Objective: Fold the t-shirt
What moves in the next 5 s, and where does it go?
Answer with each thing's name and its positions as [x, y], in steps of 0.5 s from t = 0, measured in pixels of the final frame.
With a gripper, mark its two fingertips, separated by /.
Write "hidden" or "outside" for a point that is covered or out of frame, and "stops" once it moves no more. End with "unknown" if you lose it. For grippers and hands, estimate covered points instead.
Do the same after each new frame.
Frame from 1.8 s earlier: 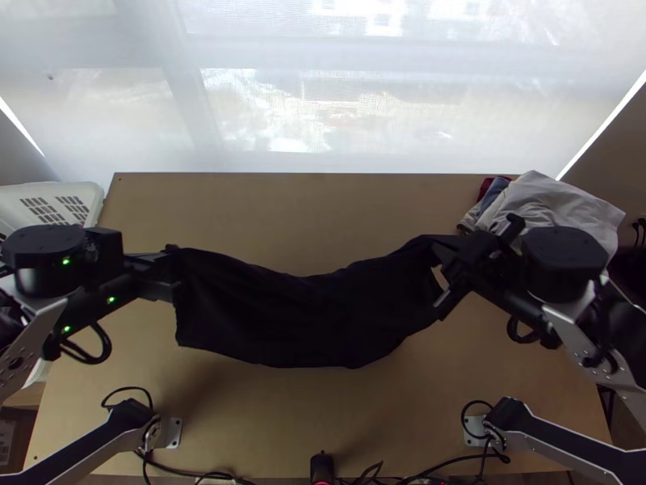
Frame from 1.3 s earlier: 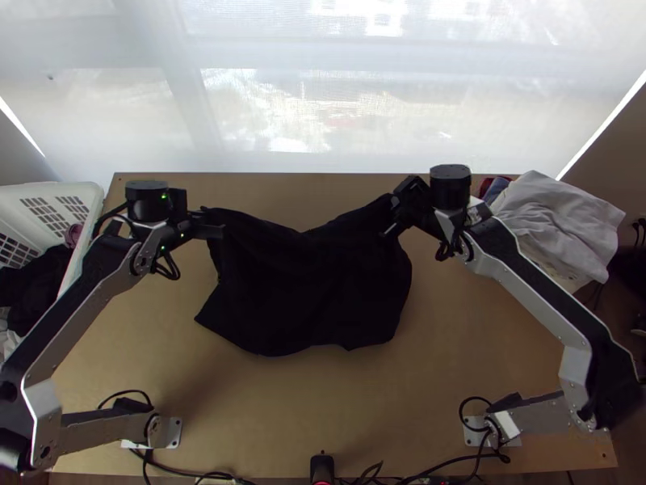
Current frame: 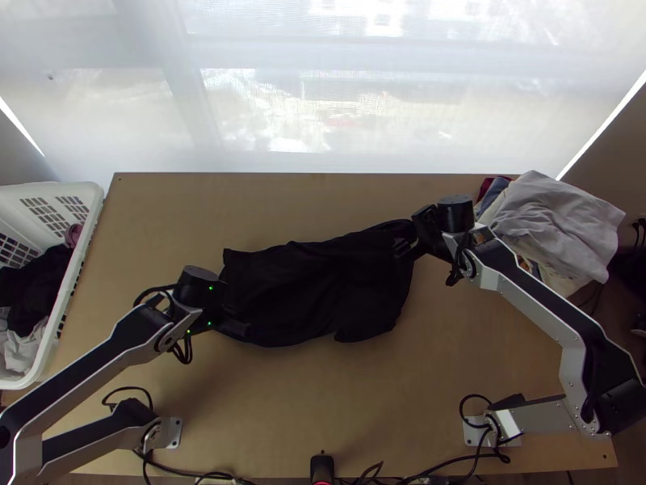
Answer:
robot's left gripper: [230, 309]/[240, 313] [213, 266]/[231, 267] [226, 267]/[241, 268] [229, 263]/[229, 263] [223, 243]/[223, 243] [220, 243]/[220, 243] [216, 243]/[217, 243] [212, 243]/[213, 243] [211, 246]/[212, 246] stops
robot's right gripper: [391, 240]/[420, 221] [392, 250]/[423, 229] [389, 253]/[420, 232] [372, 271]/[399, 244] [343, 297]/[363, 269] [350, 276]/[357, 267] [357, 257]/[358, 256] [361, 271]/[362, 270] [360, 303]/[379, 275] [353, 287]/[360, 277] [352, 272]/[352, 272]

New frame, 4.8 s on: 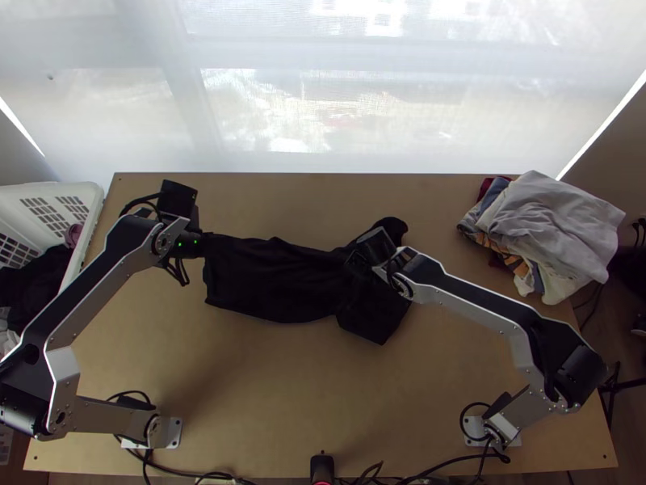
black t-shirt: [311, 281] [313, 274] [306, 245] [297, 196] [291, 147] [292, 124] [295, 164] [292, 248] [297, 276] [307, 268] [316, 265]
robot's left gripper: [210, 248]/[210, 248] [206, 240]/[206, 240] [184, 207]/[185, 207] [162, 148]/[162, 148] [155, 89]/[155, 89] [135, 71]/[136, 70] [118, 118]/[119, 117] [79, 219]/[79, 219] [172, 250]/[172, 250] [199, 218]/[200, 218] [200, 196]/[223, 194]
robot's right gripper: [352, 281]/[353, 280] [357, 239]/[357, 239] [387, 177]/[387, 177] [414, 114]/[414, 114] [426, 73]/[426, 73] [457, 39]/[457, 39] [495, 66]/[495, 65] [529, 166]/[529, 166] [434, 198]/[434, 198] [384, 184]/[384, 184] [388, 163]/[388, 163]

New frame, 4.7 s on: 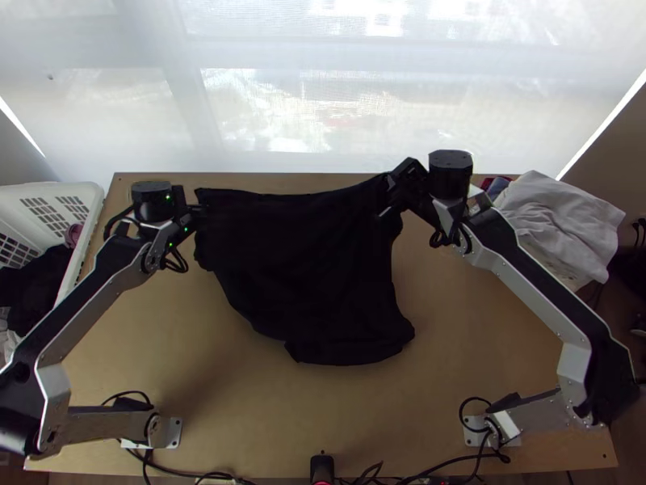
black t-shirt: [311, 265] [319, 266] [319, 266] [319, 266] [319, 266] [319, 266] [319, 266] [313, 261] [285, 237] [256, 214] [239, 204]
robot's left gripper: [203, 206]/[204, 206] [201, 206]/[231, 205] [200, 236]/[231, 238] [211, 240]/[233, 243] [220, 241]/[229, 243] [217, 237]/[226, 239] [220, 243]/[225, 244] [217, 234]/[217, 234] [178, 178]/[178, 178] [79, 145]/[79, 145] outside
robot's right gripper: [384, 173]/[384, 173] [387, 166]/[387, 165] [382, 168]/[382, 168] [381, 169]/[381, 169] [381, 170]/[382, 170] [381, 171]/[381, 171] [381, 171]/[382, 171] [384, 162]/[384, 162] [398, 141]/[398, 141] [417, 117]/[417, 117] [451, 102]/[452, 102]

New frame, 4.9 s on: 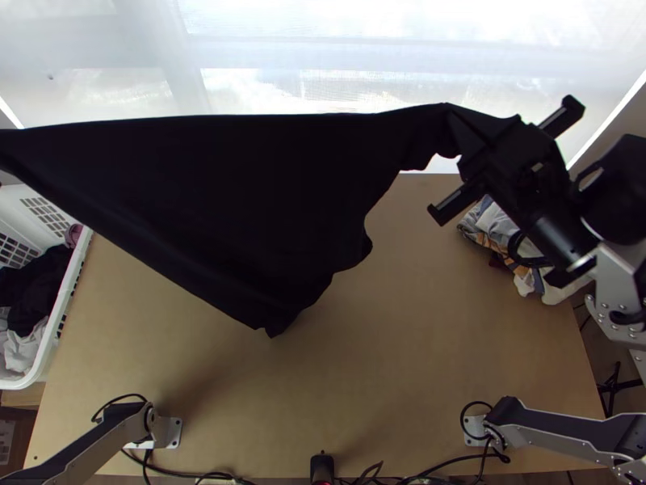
black t-shirt: [233, 195] [260, 242] [288, 289] [300, 278] [311, 268] [314, 265] stops
robot's left gripper: outside outside [64, 219]/[64, 219] [170, 214]/[170, 214] [192, 168]/[192, 168] [210, 163]/[216, 161] [205, 195]/[218, 193] [190, 262]/[205, 262] [192, 280]/[206, 280] [203, 285]/[217, 285] [213, 278]/[213, 278]
robot's right gripper: [437, 102]/[437, 101] [537, 131]/[537, 131] [491, 168]/[491, 167] [413, 172]/[413, 172] [411, 144]/[412, 144] [396, 145]/[404, 139] [381, 158]/[412, 135] [387, 173]/[423, 146] [390, 211]/[424, 180] [392, 228]/[426, 193] [381, 244]/[411, 208]

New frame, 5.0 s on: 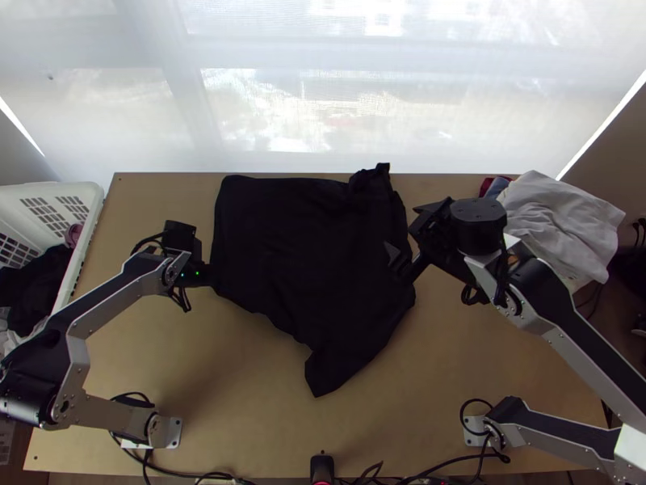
black t-shirt: [315, 265] [317, 262] [314, 262] [313, 262] [312, 261] [311, 270] [310, 279] [309, 288] [310, 307] [308, 318] [308, 318]
robot's left gripper: [213, 278]/[213, 278] [206, 244]/[206, 244] [187, 235]/[187, 235] [185, 240]/[185, 240] [181, 245]/[181, 245] [170, 252]/[170, 252] [152, 273]/[152, 273] [137, 305]/[137, 305] [141, 342]/[151, 343] [145, 296]/[175, 297] [194, 217]/[219, 213]
robot's right gripper: [381, 244]/[411, 208] [354, 325]/[368, 284] [359, 376]/[365, 335] [359, 383]/[365, 346] [348, 357]/[350, 349] [367, 332]/[367, 332] [395, 327]/[395, 327] [424, 359]/[424, 359] [434, 395]/[435, 375] [422, 394]/[430, 348] [396, 346]/[410, 306]

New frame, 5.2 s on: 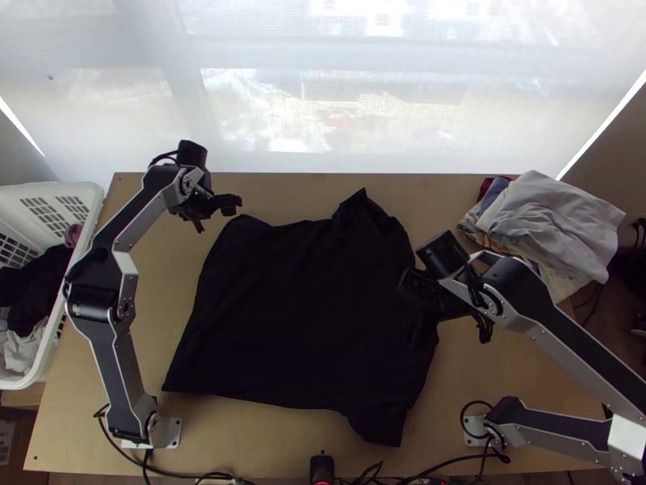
black t-shirt: [308, 318] [308, 318] [308, 318] [307, 316] [306, 315] [306, 314] [307, 313] [308, 305] [307, 311] [307, 318] [306, 328]
robot's left gripper: [208, 216]/[231, 213] [220, 222]/[241, 220] [232, 228]/[232, 228] [222, 207]/[222, 207] [213, 198]/[213, 198] [213, 199]/[213, 199] [211, 204]/[211, 204] [197, 200]/[197, 200] [189, 200]/[189, 200] [198, 224]/[198, 224] [193, 239]/[193, 239]
robot's right gripper: [392, 337]/[408, 298] [388, 329]/[405, 292] [384, 296]/[404, 263] [373, 233]/[395, 211] [363, 212]/[385, 198] [365, 206]/[369, 204] [374, 189]/[374, 189] [391, 178]/[391, 178] [389, 198]/[389, 198] [396, 221]/[396, 221] [402, 244]/[402, 244]

